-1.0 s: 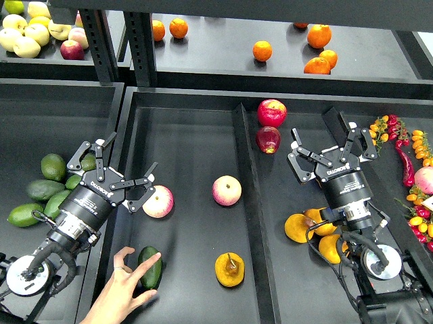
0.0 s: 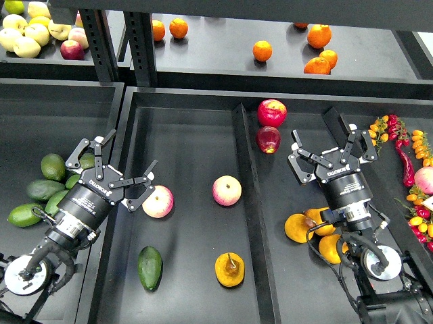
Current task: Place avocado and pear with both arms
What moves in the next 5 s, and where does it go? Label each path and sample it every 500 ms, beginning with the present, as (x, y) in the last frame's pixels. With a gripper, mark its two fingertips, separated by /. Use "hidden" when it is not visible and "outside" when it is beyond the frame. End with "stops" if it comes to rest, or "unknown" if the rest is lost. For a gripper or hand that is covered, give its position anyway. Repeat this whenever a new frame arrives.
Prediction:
robot's left gripper: (120, 133)/(156, 162) (119, 134)/(156, 162) (145, 139)/(173, 170) (175, 110)/(176, 151) (203, 178)/(189, 212) (201, 213)/(183, 244) (205, 246)/(182, 273) (185, 271)/(157, 289) (166, 247)/(137, 257) (155, 241)/(126, 250) (159, 253)/(130, 262)
robot's right gripper: (339, 121)/(297, 134) (339, 121)/(297, 134) (338, 121)/(297, 134) (351, 112)/(310, 123) (358, 108)/(317, 118) (354, 117)/(314, 126) (357, 115)/(317, 124) (357, 117)/(317, 126) (357, 122)/(317, 131) (358, 129)/(318, 138) (358, 129)/(318, 138)

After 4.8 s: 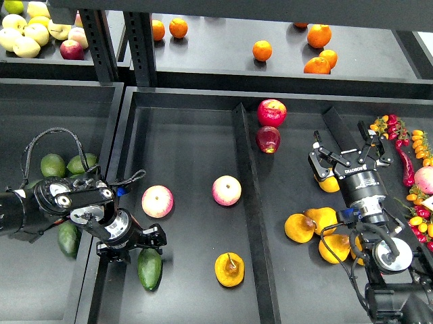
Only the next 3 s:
dark green avocado: (150, 268) (150, 268) (152, 259) (156, 242) (159, 226) (107, 206) (58, 205)
robot's left gripper: (157, 250)/(128, 259) (160, 255)/(130, 264) (159, 257)/(134, 265) (154, 259)/(142, 263) (168, 241)/(159, 245) (112, 175)/(103, 180) (52, 204)/(41, 214)

